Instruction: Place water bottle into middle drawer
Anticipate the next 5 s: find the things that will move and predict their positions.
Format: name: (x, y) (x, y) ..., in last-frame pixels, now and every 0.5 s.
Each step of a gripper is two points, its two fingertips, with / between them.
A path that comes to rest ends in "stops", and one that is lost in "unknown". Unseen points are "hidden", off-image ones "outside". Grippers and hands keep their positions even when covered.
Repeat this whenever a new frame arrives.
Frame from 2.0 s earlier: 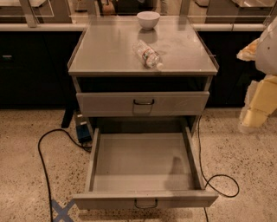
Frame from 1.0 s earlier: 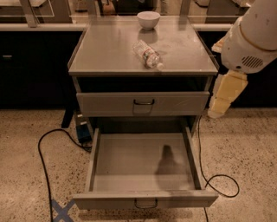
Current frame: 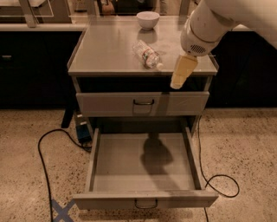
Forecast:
robot gripper: (175, 87)/(184, 34) (167, 83)/(178, 34) (159, 79)/(172, 35) (149, 73)/(161, 32) (140, 61)/(151, 27) (136, 55)/(146, 23) (134, 55)/(145, 23) (134, 58)/(146, 29) (132, 62)/(145, 35) (130, 67)/(143, 40) (131, 71)/(143, 44)

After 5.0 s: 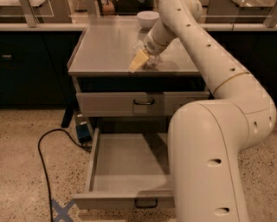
clear plastic water bottle: (148, 55) (143, 56) (142, 56) (144, 62) (150, 72) (157, 84) (164, 95) (159, 105) (160, 119) (162, 136) (163, 149)
robot gripper: (131, 71)/(143, 44) (134, 69)/(141, 49) (137, 66)/(140, 52) (140, 73)/(144, 57) (146, 82)/(151, 66) (153, 94)/(158, 77) (161, 106)/(166, 87) (157, 116)/(162, 97) (157, 130)/(161, 111) (160, 146)/(163, 128) (161, 159)/(164, 141)

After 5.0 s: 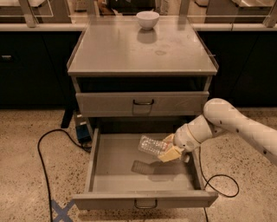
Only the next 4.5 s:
clear plastic water bottle: (163, 149) (162, 150) (161, 150) (159, 149) (157, 148) (153, 151) (143, 157) (138, 163) (138, 165) (138, 166)
robot gripper: (161, 159)/(164, 141) (160, 160)/(164, 142) (159, 160)/(163, 142) (157, 157)/(161, 141) (155, 156)/(158, 141) (151, 159)/(154, 144) (141, 165)/(144, 150) (137, 171)/(139, 156) (136, 173)/(138, 158) (136, 175)/(138, 159)

